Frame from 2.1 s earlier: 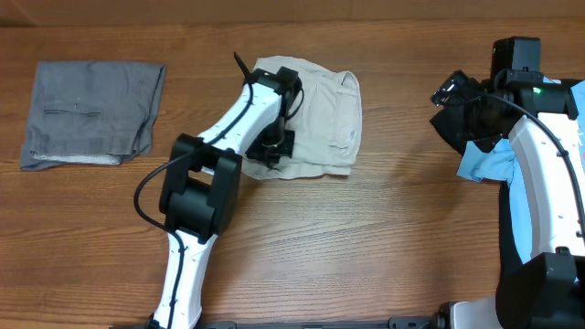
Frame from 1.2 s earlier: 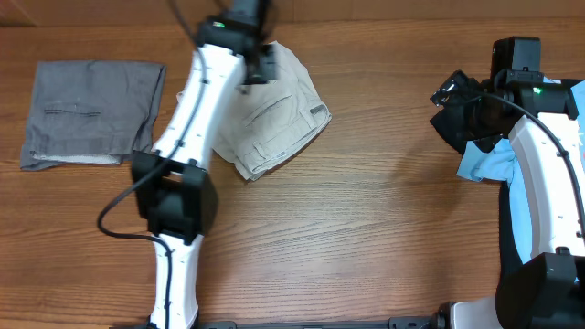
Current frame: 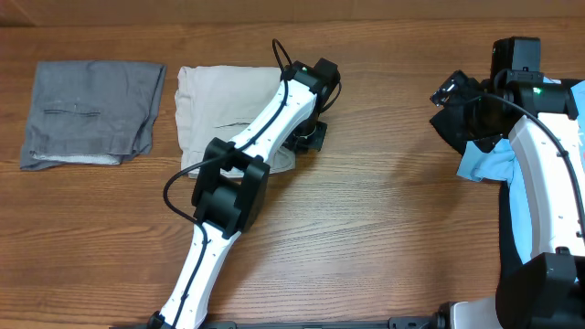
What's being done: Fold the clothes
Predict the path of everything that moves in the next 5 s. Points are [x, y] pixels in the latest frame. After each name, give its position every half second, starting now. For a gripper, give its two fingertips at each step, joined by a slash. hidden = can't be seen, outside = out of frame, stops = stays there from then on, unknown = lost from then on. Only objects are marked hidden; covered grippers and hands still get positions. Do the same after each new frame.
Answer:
folded beige shorts: [236, 121] [237, 121] [237, 121] [238, 118] [238, 111] [236, 108] [235, 106] stops
robot's left gripper: [297, 151]/[297, 151] [260, 135]/[260, 135] [231, 158]/[231, 158] [213, 187]/[213, 187] [186, 167]/[186, 167] [166, 151]/[179, 148] [162, 117]/[206, 114] [159, 113]/[199, 112] [170, 122]/[208, 122] [172, 123]/[208, 121] [169, 117]/[207, 115]

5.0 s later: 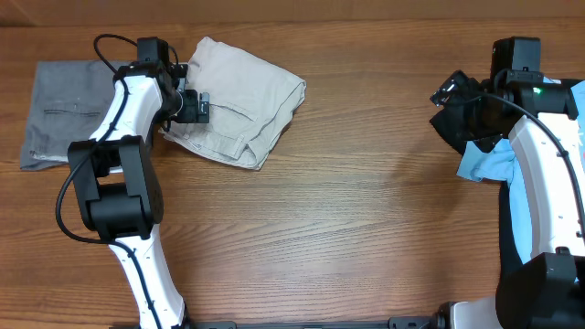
folded beige shorts: [234, 104] [234, 104] [234, 104] [234, 104] [234, 104] [234, 104] [233, 105] [231, 106] [213, 91] [177, 76] [133, 80]
robot's left gripper: [169, 117]/[207, 115] [165, 118]/[202, 114] [173, 119]/[200, 116] [167, 121]/[203, 118] [158, 100]/[197, 97] [163, 116]/[201, 114] [176, 119]/[203, 117] [192, 117]/[193, 117] [172, 88]/[174, 88] [138, 68]/[140, 68] [89, 83]/[92, 82]

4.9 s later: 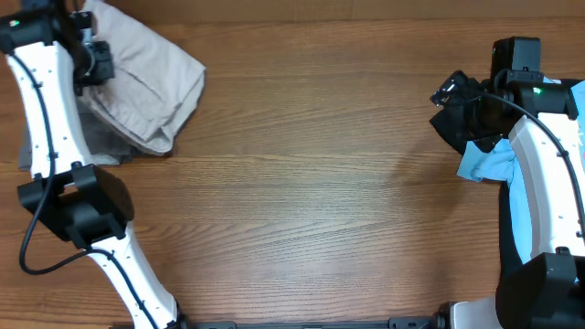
folded beige shorts: [138, 80] [114, 80] [103, 77] [92, 64] [90, 78] [89, 93] [87, 99] stops
robot's left gripper: [98, 80]/[101, 80] [70, 84]/[72, 83] [71, 77]/[73, 76] [56, 67]/[59, 66] [36, 99]/[51, 92] [18, 115]/[39, 95] [122, 104]/[123, 103] [140, 121]/[140, 121] [112, 106]/[112, 106] [52, 164]/[52, 164] [43, 181]/[43, 181]

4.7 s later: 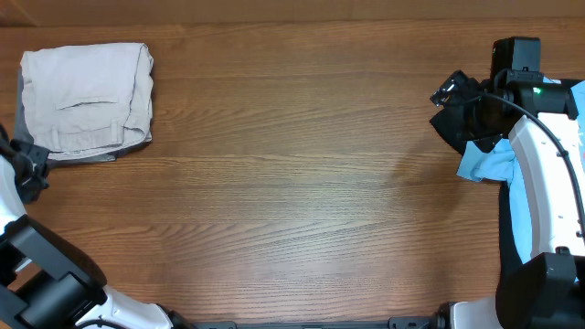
robot's left gripper: [44, 179]/[44, 179] [50, 184]/[50, 184] [60, 177]/[60, 177] [53, 169]/[53, 169] [46, 158]/[46, 158] [57, 140]/[58, 137] [125, 115]/[158, 92] stops
robot's right gripper: [434, 98]/[468, 130] [434, 98]/[468, 130] [434, 98]/[468, 130] [434, 98]/[468, 130] [434, 98]/[468, 130] [434, 98]/[468, 130] [434, 98]/[468, 130] [434, 98]/[468, 130] [434, 98]/[468, 130] [455, 92]/[498, 119] [512, 194]/[549, 207]

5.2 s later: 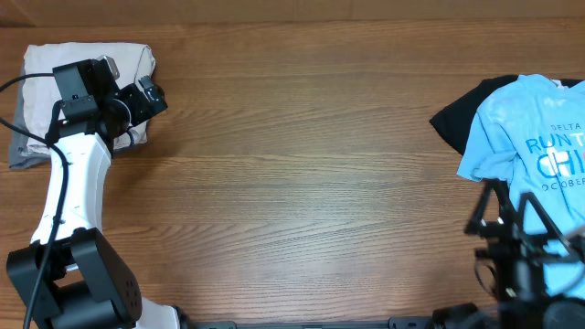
robot's left gripper: [126, 114]/[161, 92] [126, 114]/[161, 92] [126, 114]/[161, 92] [126, 114]/[161, 92] [126, 114]/[161, 92] [126, 114]/[161, 92] [123, 118]/[160, 95] [114, 105]/[174, 102] [122, 196]/[182, 199] [161, 195]/[208, 196] [160, 186]/[206, 188]
robot's right gripper: [489, 178]/[523, 190] [442, 175]/[473, 180] [421, 181]/[455, 187] [412, 185]/[454, 185] stops

